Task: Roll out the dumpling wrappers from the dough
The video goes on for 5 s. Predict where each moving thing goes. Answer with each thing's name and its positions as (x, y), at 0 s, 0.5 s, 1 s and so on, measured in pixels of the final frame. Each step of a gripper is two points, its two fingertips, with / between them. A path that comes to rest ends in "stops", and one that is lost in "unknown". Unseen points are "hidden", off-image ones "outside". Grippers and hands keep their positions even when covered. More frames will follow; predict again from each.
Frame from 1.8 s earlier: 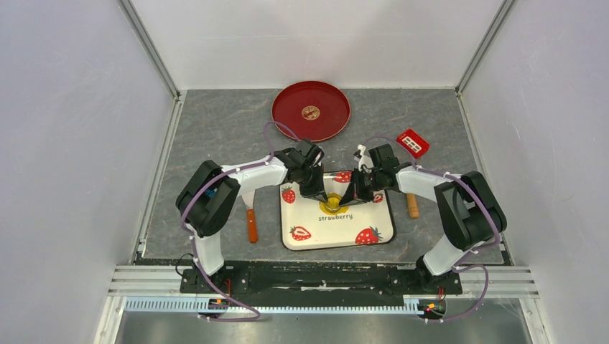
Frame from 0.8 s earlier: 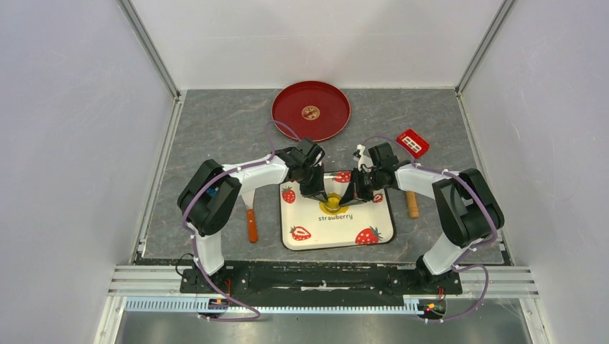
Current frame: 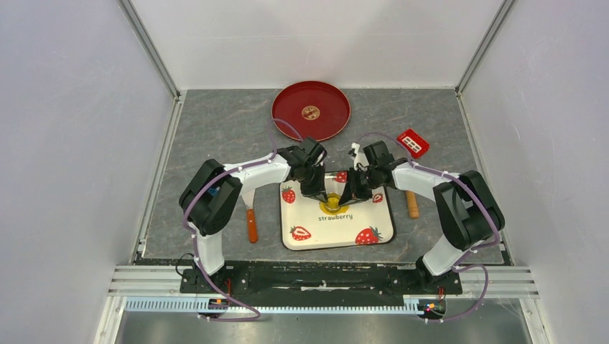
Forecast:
yellow dough scrap strip: (334, 205) (336, 205) (339, 203) (339, 203) (339, 203) (339, 203) (341, 203) (342, 202) stops
robot's left gripper: (326, 201)/(326, 201) (322, 201)/(327, 201) (322, 188)/(330, 187) (290, 199)/(298, 195) (283, 220)/(290, 216) (291, 210)/(291, 210) stops
robot's right gripper: (341, 204)/(342, 204) (339, 201)/(348, 200) (336, 194)/(355, 192) (342, 194)/(362, 192) (353, 206)/(373, 206) (357, 204)/(372, 207) (357, 199)/(364, 200) (353, 199)/(355, 199) (354, 199)/(354, 199) (360, 202)/(360, 202) (362, 199)/(362, 199)

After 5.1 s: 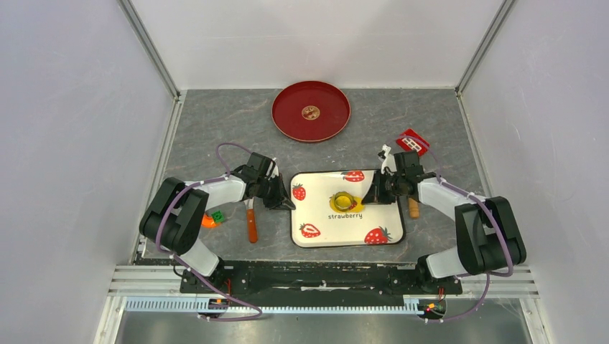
yellow dough scrap strip: (346, 203) (348, 204) (348, 204) (348, 201) (348, 200) (347, 199) (344, 198) (340, 196) stops
robot's right gripper: (363, 202)/(363, 202) (365, 204)/(365, 204) (367, 204)/(367, 204) (366, 195)/(366, 195) (364, 192)/(365, 192) (362, 187)/(362, 188) (357, 182)/(357, 182) (346, 174)/(346, 174) (332, 178)/(332, 178) (319, 180)/(320, 180) (331, 183)/(332, 183)

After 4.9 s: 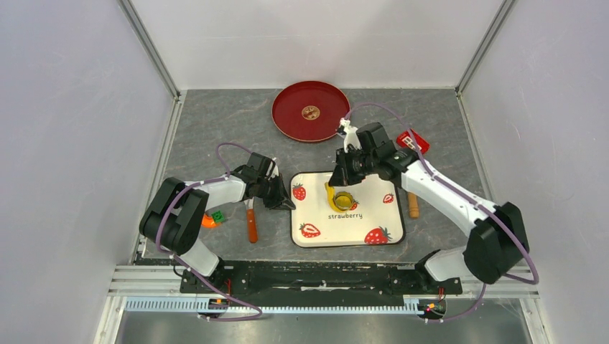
metal ring cutter: (344, 201) (344, 201) (344, 201) (344, 201) (344, 201) (344, 201) (344, 201) (344, 201) (344, 201) (344, 200) (346, 179)
yellow dough scrap strip: (335, 199) (344, 198) (367, 183) (372, 183) (370, 189) stops
robot's right gripper: (329, 183)/(330, 183) (349, 182)/(350, 182) (371, 171)/(372, 171) (384, 150)/(385, 150) (385, 165)/(386, 165) (373, 191)/(380, 190) (354, 195)/(362, 195) (350, 202)/(358, 202) (349, 200)/(354, 200) (353, 198)/(353, 198) (355, 175)/(355, 175)

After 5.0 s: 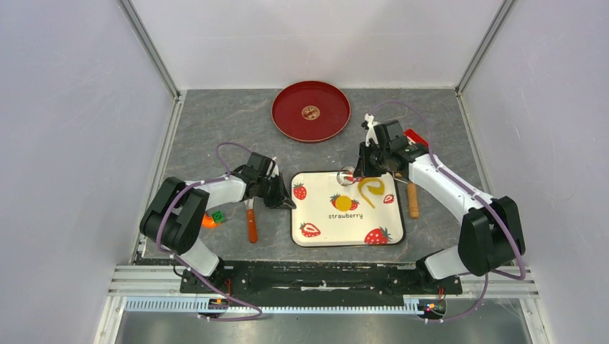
metal ring cutter: (346, 177) (351, 155) (356, 147) (361, 155) stops
metal spatula with wooden handle: (250, 209) (250, 209) (250, 209) (250, 209) (250, 209) (250, 209) (250, 209) (251, 207) (253, 205) (271, 196) (297, 197)
robot's left gripper: (294, 206)/(294, 206) (294, 206)/(294, 206) (294, 205)/(294, 205) (294, 205)/(294, 205) (287, 205)/(293, 203) (266, 196)/(278, 193) (240, 217)/(257, 211) (248, 224)/(258, 222) (254, 218)/(256, 217) (267, 212)/(268, 212) (286, 213)/(287, 214)
robot's right gripper: (355, 174)/(355, 174) (357, 144)/(357, 144) (364, 146)/(365, 146) (363, 146)/(373, 146) (363, 171)/(387, 170) (370, 200)/(393, 199) (371, 217)/(394, 216) (371, 220)/(394, 220) (371, 221)/(394, 220) (371, 213)/(394, 212) (371, 205)/(393, 202)

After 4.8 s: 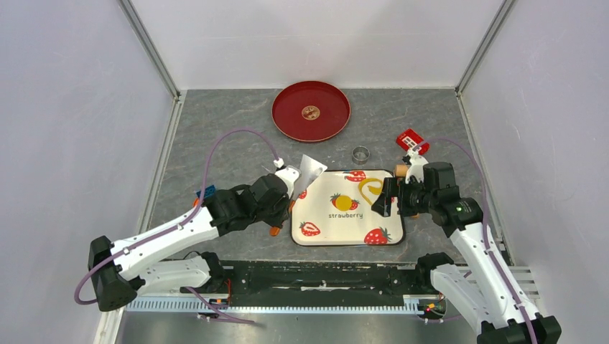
metal spatula with wooden handle: (295, 196) (302, 200) (312, 214) (310, 217) (310, 219) (308, 210) (304, 204) (299, 201) (299, 203) stops
robot's left gripper: (286, 213)/(287, 214) (288, 216)/(288, 217) (295, 229)/(295, 230) (296, 230)/(296, 231) (295, 231)/(296, 232) (293, 224)/(293, 225) (290, 217)/(291, 218) (283, 210)/(284, 211) (281, 212)/(282, 213) (284, 213)/(284, 214) (286, 213)/(287, 214)
robot's right gripper: (372, 207)/(395, 204) (362, 201)/(379, 195) (348, 192)/(358, 187) (338, 204)/(354, 202) (341, 211)/(359, 209) (348, 200)/(369, 196) (367, 203)/(391, 202) (383, 208)/(407, 211) stops

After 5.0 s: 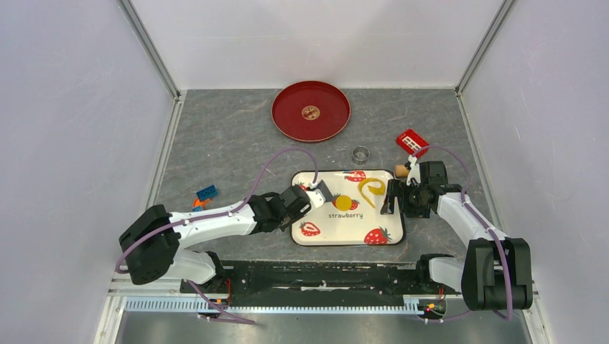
round yellow dough wrapper: (344, 202) (344, 202) (344, 202) (344, 202) (344, 202) (344, 202) (346, 204) (347, 204) (351, 199) (350, 177) (323, 158)
metal spatula with wooden handle: (302, 205) (303, 206) (304, 209) (305, 211) (307, 212) (309, 212) (314, 214) (317, 214) (320, 210) (320, 196) (298, 183)
robot's left gripper: (286, 213)/(287, 214) (287, 214)/(288, 215) (288, 216)/(289, 217) (289, 219)/(290, 221) (291, 219)/(291, 220) (293, 219)/(294, 220) (297, 222)/(298, 223) (300, 221)/(301, 222) (305, 218)/(306, 219) (305, 205)/(306, 206) (285, 195)/(286, 195)
robot's right gripper: (382, 211)/(405, 214) (382, 211)/(405, 214) (382, 211)/(405, 214) (381, 211)/(405, 214) (381, 211)/(404, 214) (380, 211)/(403, 214) (380, 211)/(403, 214) (380, 211)/(403, 214) (380, 211)/(403, 214) (379, 212)/(401, 214) (369, 180)/(391, 180)

